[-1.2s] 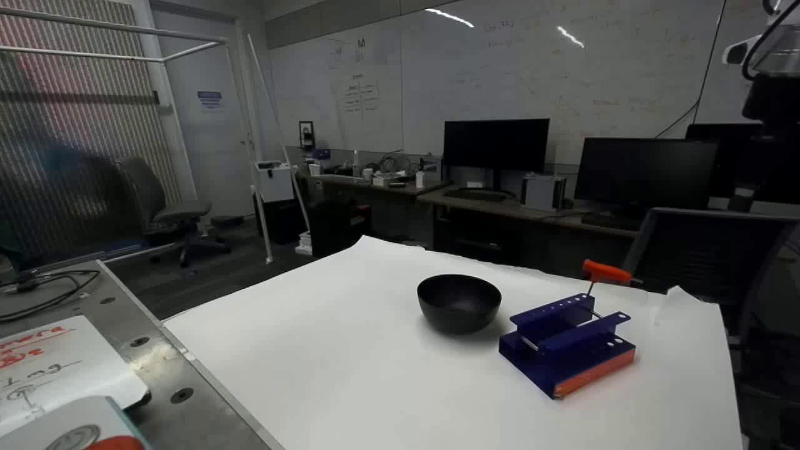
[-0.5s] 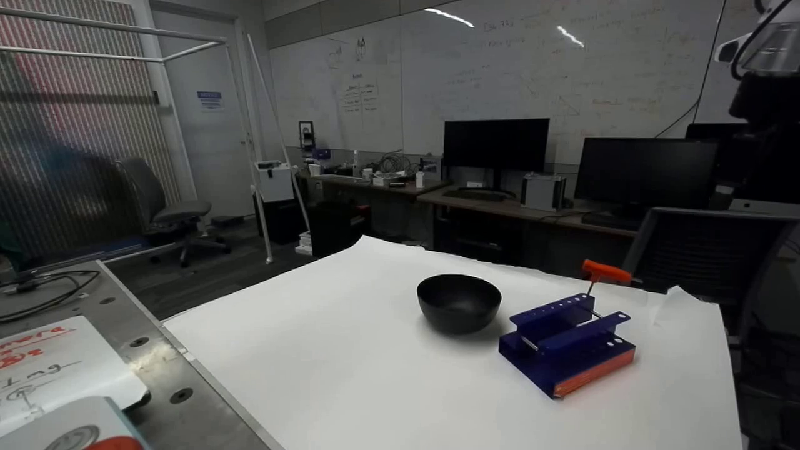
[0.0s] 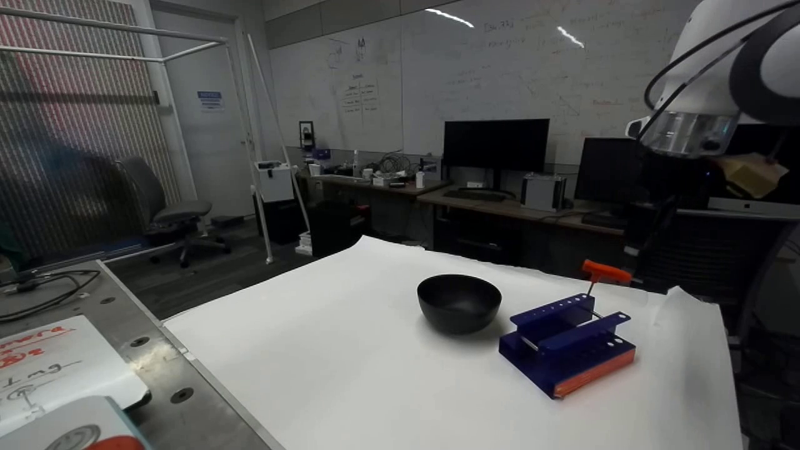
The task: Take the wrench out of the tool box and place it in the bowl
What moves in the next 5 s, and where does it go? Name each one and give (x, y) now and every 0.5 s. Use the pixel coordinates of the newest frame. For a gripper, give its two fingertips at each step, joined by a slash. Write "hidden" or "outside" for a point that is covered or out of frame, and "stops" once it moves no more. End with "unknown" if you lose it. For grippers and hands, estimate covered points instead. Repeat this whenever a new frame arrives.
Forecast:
orange T-handle hex wrench: (600, 281) (599, 283) (599, 283) (594, 265) (581, 230) (556, 221) (522, 230) (507, 256) (498, 289) (482, 299) (479, 308)
gripper: (646, 250)/(629, 268) (612, 265)/(596, 287) (604, 278)/(598, 288) (600, 268)/(597, 274) (585, 206)/(580, 211) (570, 241)/(561, 242) (527, 227)/(517, 225) (512, 254)/(502, 251) (503, 289)/(493, 286) (491, 303)/(479, 298) (503, 315)/(465, 301)

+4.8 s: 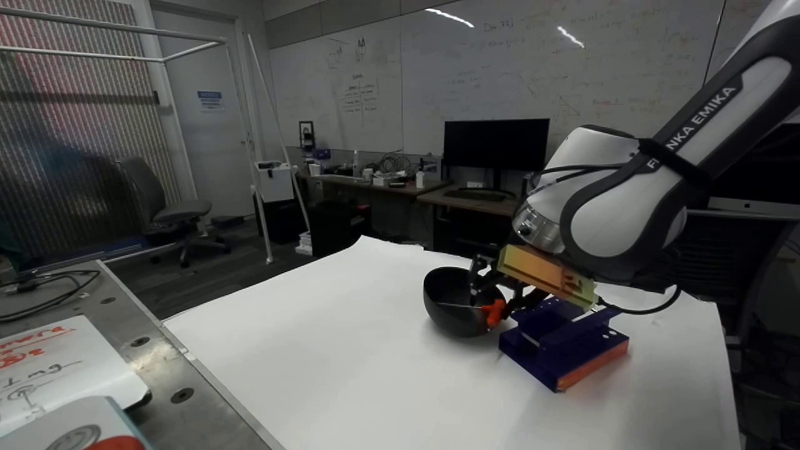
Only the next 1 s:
gripper: (499, 318)/(471, 307) (517, 288)/(474, 279) (555, 239)/(512, 245)

